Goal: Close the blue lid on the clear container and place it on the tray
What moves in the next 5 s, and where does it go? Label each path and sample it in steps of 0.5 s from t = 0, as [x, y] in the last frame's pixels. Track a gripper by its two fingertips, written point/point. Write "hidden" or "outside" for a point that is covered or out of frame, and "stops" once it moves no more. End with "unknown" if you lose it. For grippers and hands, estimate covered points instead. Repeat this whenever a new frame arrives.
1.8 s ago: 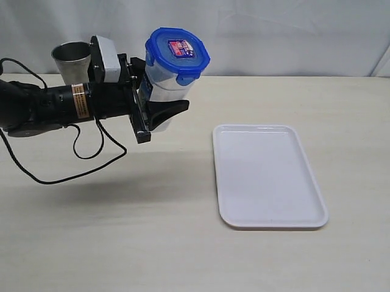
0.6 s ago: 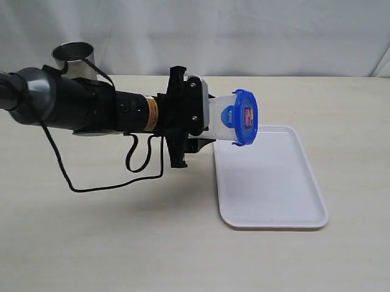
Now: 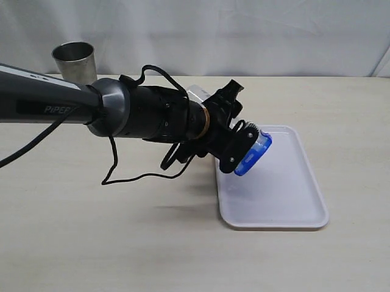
clear container with blue lid: [227, 130] [231, 129] [248, 144] [253, 149] [269, 137] [297, 119] [299, 128] [295, 144] [292, 157] stops
robot's left gripper: [237, 113]/[216, 141] [246, 114]/[218, 135] [276, 131]/[250, 157] [271, 136]/[239, 151] [295, 107]/[289, 146] [309, 95]/[333, 126] [288, 143]/[308, 170] [291, 153]/[307, 183] stops
robot's right gripper: outside outside outside outside outside outside outside outside outside [377, 124]/[379, 125] [334, 117]/[336, 118]

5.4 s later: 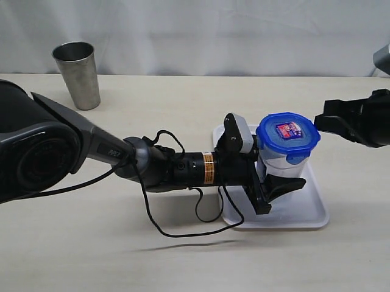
robot's left gripper: [292, 153]/[308, 184] [290, 153]/[306, 183] [289, 152]/[306, 182] [287, 152]/[304, 181] [287, 151]/[304, 180] [275, 153]/[297, 192] [270, 153]/[287, 194] [260, 164]/[270, 204] [242, 154]/[252, 188] [234, 147]/[234, 147] [214, 101]/[214, 101]
robot's right gripper: [313, 124]/[315, 125] [319, 106]/[321, 107] [315, 118]/[317, 119] [296, 119]/[298, 120] [293, 127]/[295, 127] [292, 127]/[294, 128] [291, 127]/[293, 128] [291, 128]/[293, 128] [291, 128]/[293, 128] [287, 119]/[289, 119] [345, 20]/[347, 20]

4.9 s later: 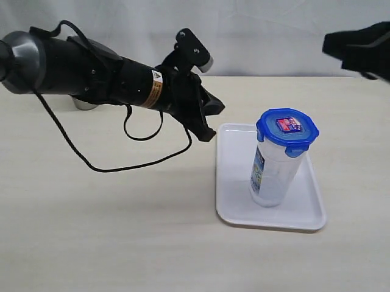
robot's left gripper: [224, 112]/[224, 112] [184, 74]/[184, 74] [154, 65]/[154, 65] [133, 52]/[133, 52] [142, 41]/[142, 41] [82, 26]/[82, 26] [3, 79]/[3, 79] outside outside outside outside
robot's right gripper: [325, 41]/[328, 41] outside outside stops

